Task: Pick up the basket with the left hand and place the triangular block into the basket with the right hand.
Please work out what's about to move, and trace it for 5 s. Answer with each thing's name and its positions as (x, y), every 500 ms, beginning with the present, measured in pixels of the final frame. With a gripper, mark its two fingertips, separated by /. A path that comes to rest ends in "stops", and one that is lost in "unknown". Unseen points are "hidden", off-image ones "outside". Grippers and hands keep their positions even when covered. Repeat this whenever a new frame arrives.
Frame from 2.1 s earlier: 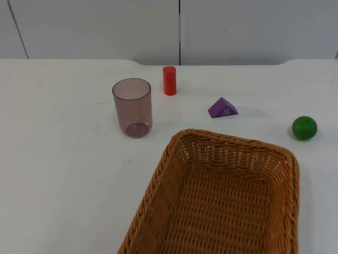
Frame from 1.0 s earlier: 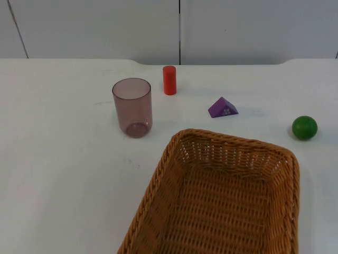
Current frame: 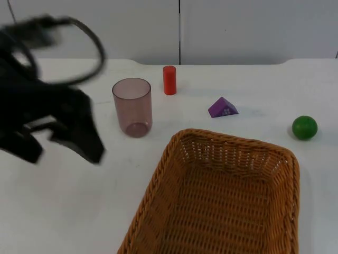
brown wicker basket: (220, 206) (220, 206) (221, 207) (218, 207) (193, 201) (132, 171) (113, 188) (112, 189) stops
robot's left gripper: (44, 157)/(91, 157) (118, 204)/(163, 216) (137, 215)/(177, 225) (155, 223)/(162, 224) (131, 192)/(138, 193) (62, 181)/(69, 179) (42, 206)/(49, 205) (42, 206)/(49, 205) (44, 206)/(51, 204) stops
robot's right gripper: outside outside outside outside outside outside outside (328, 38)/outside (242, 88)/(253, 61) (231, 117)/(238, 90) (219, 120)/(227, 96)

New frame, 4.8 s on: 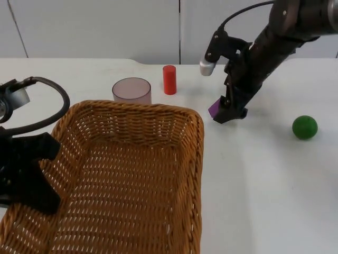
brown wicker basket: (114, 190) (114, 190) (113, 190) (112, 189) (112, 189) (113, 189) (114, 187) (116, 185) (174, 188) (204, 200) (209, 202)
purple triangular block: (223, 108) (221, 110) hidden hidden (144, 128) (143, 135) (147, 155) (152, 175) (202, 180) (227, 198) (231, 202)
robot's left gripper: (44, 208)/(51, 206) (44, 208)/(51, 206) (44, 207)/(51, 205) (44, 206)/(51, 204) (44, 206)/(51, 204) (45, 205)/(52, 203) (45, 205)/(52, 203) (51, 201)/(58, 198) (115, 196)/(122, 194) (148, 224)/(154, 222) (131, 226)/(172, 217)
robot's right gripper: (220, 116)/(228, 90) (220, 120)/(225, 103) (230, 83)/(234, 73) outside (158, 119)/(170, 104) (144, 150)/(157, 135) (127, 130)/(163, 94) outside outside outside outside

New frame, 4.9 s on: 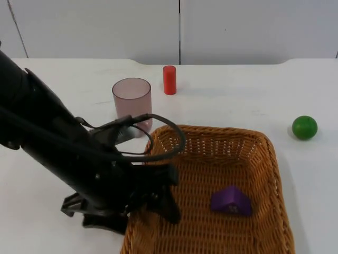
robot's left gripper: (137, 228)/(171, 219) (99, 179)/(146, 174) (33, 60)/(88, 58) outside outside outside outside outside outside outside outside

